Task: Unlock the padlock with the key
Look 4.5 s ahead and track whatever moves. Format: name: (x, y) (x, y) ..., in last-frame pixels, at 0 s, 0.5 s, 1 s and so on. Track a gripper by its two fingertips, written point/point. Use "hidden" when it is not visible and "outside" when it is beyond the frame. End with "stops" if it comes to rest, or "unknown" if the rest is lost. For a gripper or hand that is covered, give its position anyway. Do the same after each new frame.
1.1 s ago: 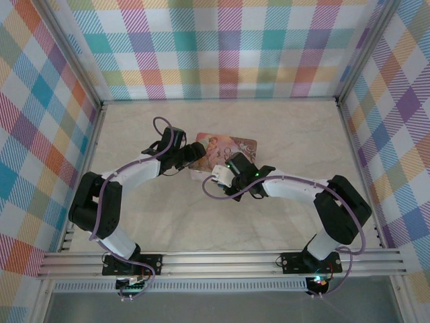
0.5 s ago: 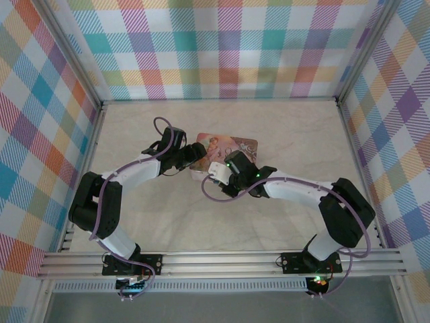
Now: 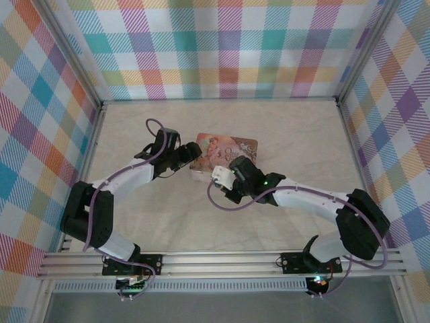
robot's left gripper: (185, 160)/(198, 152) (184, 167)/(197, 159) (183, 169)/(200, 161) (179, 170)/(197, 162) (178, 170)/(197, 162) (172, 171)/(191, 162) (140, 161)/(164, 153) (122, 165)/(146, 158) (130, 164)/(153, 160) (131, 163)/(154, 159)
robot's right gripper: (223, 186)/(223, 186) (232, 177)/(232, 177) (264, 158)/(265, 158) (287, 162)/(287, 162) (282, 170)/(284, 170) (279, 163)/(294, 166) (288, 154)/(312, 161) (298, 156)/(322, 163) (294, 153)/(317, 157) (288, 154)/(311, 156)

